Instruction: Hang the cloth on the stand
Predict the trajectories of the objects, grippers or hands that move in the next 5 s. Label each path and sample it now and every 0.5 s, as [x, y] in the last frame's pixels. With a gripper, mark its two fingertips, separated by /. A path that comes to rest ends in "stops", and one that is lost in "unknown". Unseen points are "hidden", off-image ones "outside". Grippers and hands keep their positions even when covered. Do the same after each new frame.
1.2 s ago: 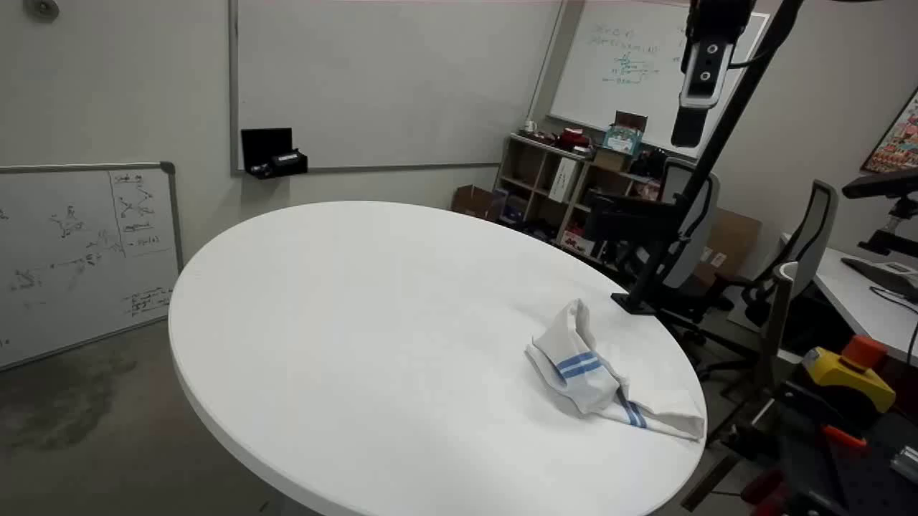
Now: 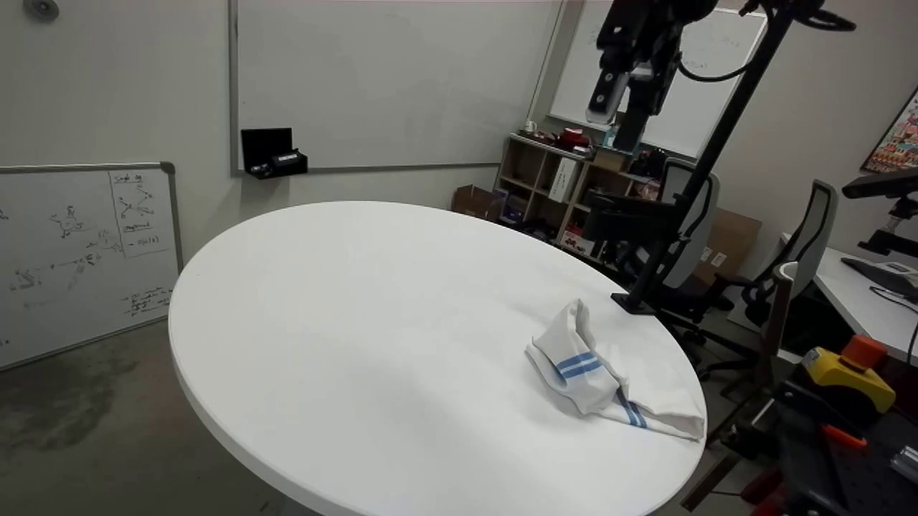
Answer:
white cloth with blue stripes: [602, 378] [602, 378] [602, 378] [602, 378] [602, 378] [602, 378] [602, 378] [602, 379] [603, 372] [604, 344] [632, 303]
gripper: [620, 152]/[596, 127] [609, 205]/[569, 206] [628, 233]/[584, 243] [625, 274]/[581, 289] [592, 298]/[549, 311] [584, 305]/[542, 319] [582, 309]/[549, 320] [569, 319]/[562, 321] [562, 310]/[560, 311] [585, 253]/[582, 253] [637, 198]/[635, 198]

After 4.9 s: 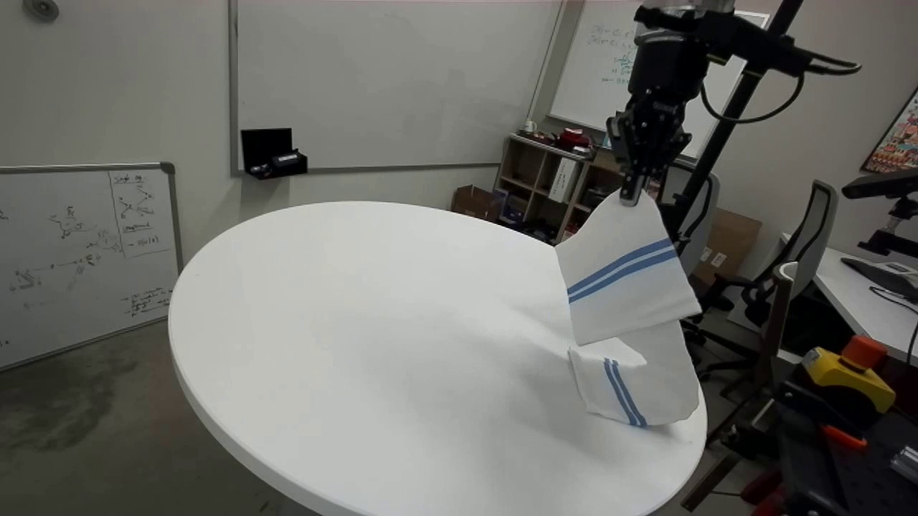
white cloth with blue stripes: [630, 310] [647, 259] [644, 209] [647, 153] [655, 131] [661, 124] [653, 151] [633, 178] [617, 207] [602, 237] [592, 255]
gripper: [630, 205]/[628, 205] [671, 135]/[669, 134] [700, 57]/[698, 55] [715, 0]/outside outside outside [718, 21]/[716, 19] [672, 64]/[670, 63] [652, 90]/[650, 89] [655, 105]/[631, 97] [659, 96]/[614, 80]

